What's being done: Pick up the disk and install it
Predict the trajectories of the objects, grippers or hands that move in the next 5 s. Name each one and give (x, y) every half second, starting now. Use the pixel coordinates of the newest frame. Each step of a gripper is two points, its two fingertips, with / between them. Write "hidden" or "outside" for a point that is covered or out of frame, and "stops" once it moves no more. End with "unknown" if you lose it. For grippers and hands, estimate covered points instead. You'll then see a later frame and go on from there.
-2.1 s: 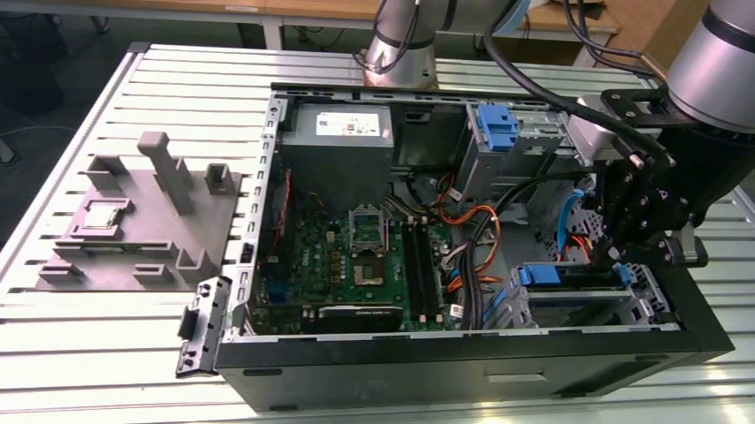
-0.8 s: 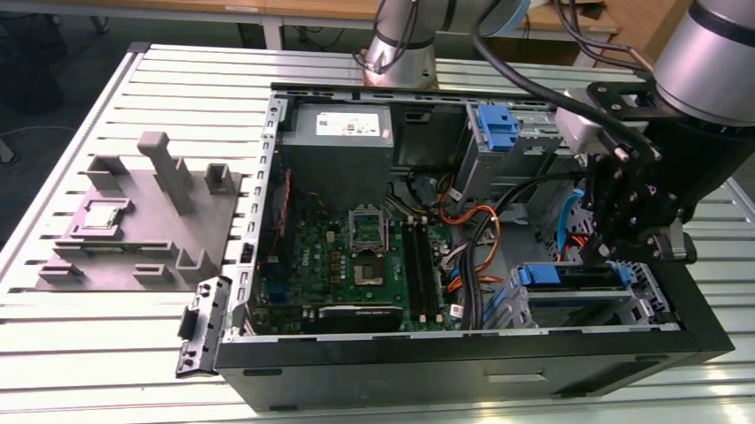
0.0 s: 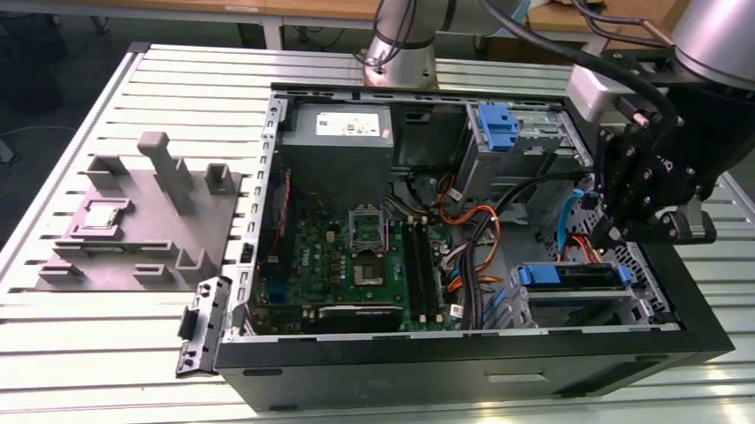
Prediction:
gripper: (602, 243)/(602, 243) (599, 242)/(599, 242) (599, 238)/(599, 238) (597, 232)/(598, 232) (592, 220)/(592, 220) (594, 209)/(594, 209) (593, 199)/(593, 199) (591, 194)/(591, 194) stops

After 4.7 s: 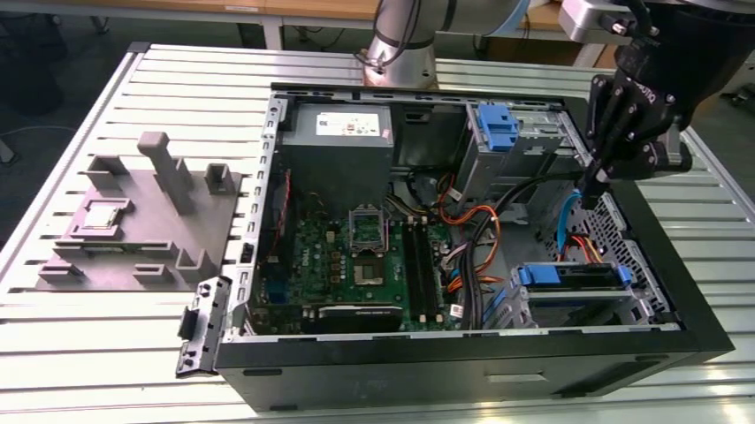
gripper: (590, 190)/(590, 191) (591, 191)/(591, 192) (591, 191)/(591, 192) (590, 190)/(593, 195) (588, 189)/(595, 204) (584, 195)/(591, 210) (584, 204)/(588, 213) (584, 210)/(586, 214) (585, 211)/(587, 215) (586, 216)/(588, 221) (582, 220)/(584, 224)

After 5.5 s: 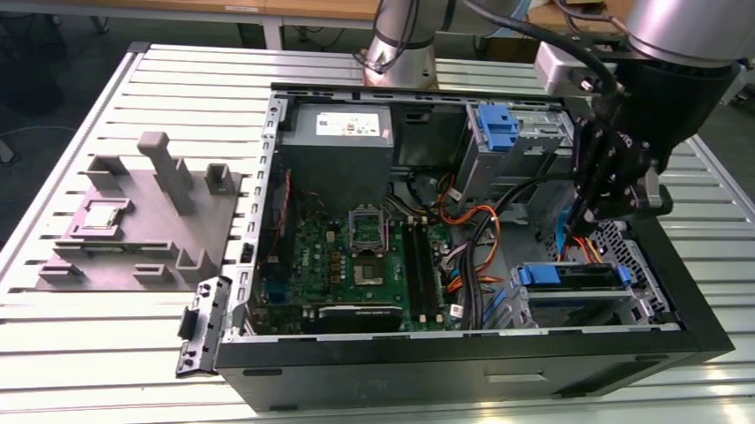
gripper: (579, 225)/(581, 229) (580, 234)/(583, 238) (583, 242)/(586, 247) (582, 244)/(584, 249) (582, 248)/(584, 253) (583, 254)/(585, 259) (584, 257)/(586, 262) (583, 257)/(585, 263) stops

